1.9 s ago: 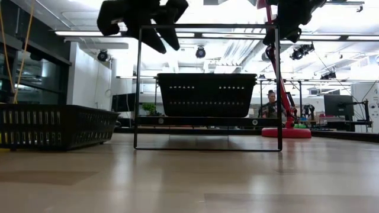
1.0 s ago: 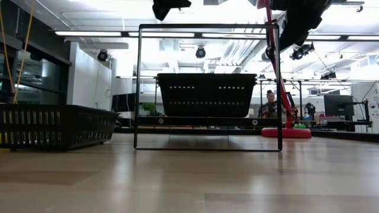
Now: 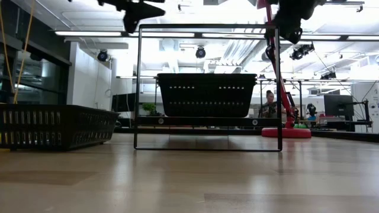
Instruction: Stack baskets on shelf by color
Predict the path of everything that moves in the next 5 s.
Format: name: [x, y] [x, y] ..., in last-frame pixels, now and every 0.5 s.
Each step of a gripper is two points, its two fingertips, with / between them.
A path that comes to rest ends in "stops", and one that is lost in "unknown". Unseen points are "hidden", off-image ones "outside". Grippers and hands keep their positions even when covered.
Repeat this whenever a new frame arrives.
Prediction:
small black slotted basket: [58, 127] [58, 127] [58, 127] [58, 127] [58, 127] [85, 106] [131, 72] [170, 59] [200, 77] hidden [185, 74]
large black perforated basket: [207, 95] [207, 95] [207, 95] [207, 95] [207, 95] [207, 95] [207, 95] [207, 95] [207, 95] [202, 93] [200, 91]
robot's left gripper: [164, 11]/outside [145, 18]/[144, 8] [101, 69]/[97, 62] [103, 89]/[95, 83] [98, 127]/[84, 128] [102, 122]/[102, 122] [126, 62]/[126, 62] [158, 55]/[158, 55] [174, 76]/[174, 76] [170, 78]/[170, 78] [158, 72]/[158, 72]
robot's right gripper: [266, 38]/[266, 38] [255, 26]/[255, 26] [253, 21]/[253, 21] [265, 28]/[265, 28] [268, 38]/[268, 38] [268, 39]/[268, 39] [267, 40]/[267, 40] [264, 44]/[264, 44] [263, 45]/[263, 45] [263, 45]/[263, 45] [262, 41]/[262, 41]

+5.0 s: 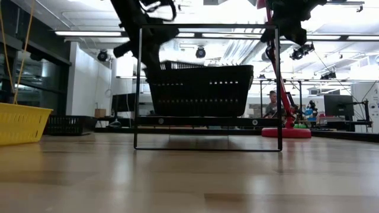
small black slotted basket: [185, 74] [166, 21] [157, 8] [155, 5] [155, 5] [154, 6] [154, 7] [160, 36] hidden hidden hidden
robot's left gripper: [158, 72]/[158, 72] [147, 27]/[147, 27] [141, 11]/[141, 11] [142, 10]/[142, 10] [141, 10]/[141, 10] [141, 11]/[141, 11] [140, 11]/[140, 11] [140, 42]/[140, 42] [148, 76]/[148, 76] [166, 85]/[166, 85] [167, 103]/[167, 103]
robot's right gripper: [262, 41]/[262, 41] [286, 62]/[286, 62] [273, 77]/[273, 77] [258, 85]/[258, 85] [252, 88]/[252, 88] [240, 89]/[240, 89] [257, 70]/[257, 70] [278, 64]/[278, 64] [280, 70]/[280, 70] stops

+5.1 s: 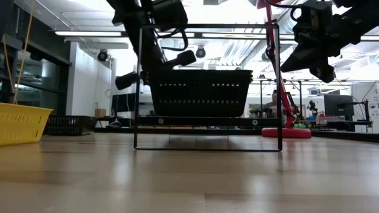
robot's left gripper: [170, 103]/[170, 103] [167, 104]/[172, 102] [158, 92]/[171, 87] [154, 33]/[162, 25] [141, 16]/[142, 1] [141, 13]/outside [141, 15]/[141, 1] [127, 33]/[127, 23] [110, 44]/[109, 37] [88, 65]/[88, 61] [55, 98]/[55, 100]
robot's right gripper: [281, 70]/[281, 70] [281, 70]/[281, 70] [281, 70]/[281, 70] [281, 70]/[281, 70] [272, 52]/[272, 52] [275, 42]/[275, 47] [285, 1]/[278, 24] outside/[268, 10] [268, 23]/[267, 39] [270, 31]/[269, 47] [270, 39]/[271, 53]

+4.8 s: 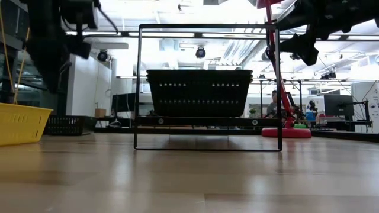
small black slotted basket: [68, 125] [68, 125] [68, 125] [68, 125] [68, 125] [72, 125] [131, 82] [190, 38] [195, 54] [200, 69] hidden
robot's left gripper: [55, 95]/[54, 95] [56, 105]/[55, 109] [49, 112]/[49, 118] [77, 112]/[78, 117] [69, 116]/[67, 121] [67, 126]/[66, 127] [115, 72]/[115, 72] [161, 46]/[161, 46] [178, 73]/[178, 73] [174, 81]/[174, 81] [172, 83]/[171, 83]
robot's right gripper: [270, 32]/[270, 48] [271, 42]/[272, 55] stops

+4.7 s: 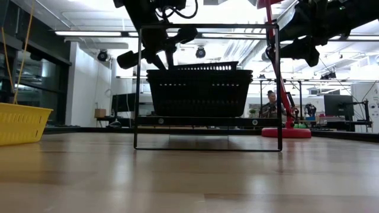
robot's left gripper: [174, 82]/[173, 82] [171, 83]/[170, 83] [172, 83]/[170, 84] [175, 82]/[173, 83] [183, 74]/[176, 78] [181, 70]/[174, 75] [173, 64]/[172, 64] [162, 64]/[162, 64] [187, 82]/[187, 82] [184, 88]/[184, 88] [176, 91]/[176, 91]
robot's right gripper: [269, 43]/[271, 55] [269, 43]/[271, 55] [269, 43]/[271, 55] [269, 43]/[271, 55] [269, 43]/[271, 55] [268, 42]/[271, 54] [271, 82]/[272, 82] [264, 96]/[264, 96] [253, 94]/[253, 94] [243, 104]/[243, 104] [235, 96]/[235, 96]

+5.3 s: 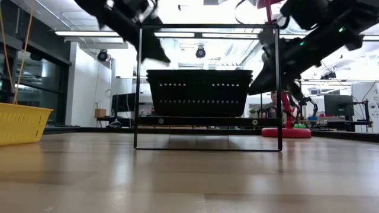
small black slotted basket: hidden hidden hidden hidden hidden hidden [205, 39] [200, 61] [201, 74] hidden hidden
robot's left gripper: [171, 63]/[171, 63] [151, 5]/[151, 5] [143, 2]/[143, 2] [143, 5]/[143, 5] [143, 5]/[143, 5] [143, 1]/[143, 1] outside outside stops
robot's right gripper: [245, 93]/[245, 93] [334, 55]/[334, 55] outside outside outside outside [229, 58]/[229, 58] [224, 78]/[224, 78] [229, 87]/[229, 87] [225, 87]/[228, 89] [225, 72]/[239, 81]

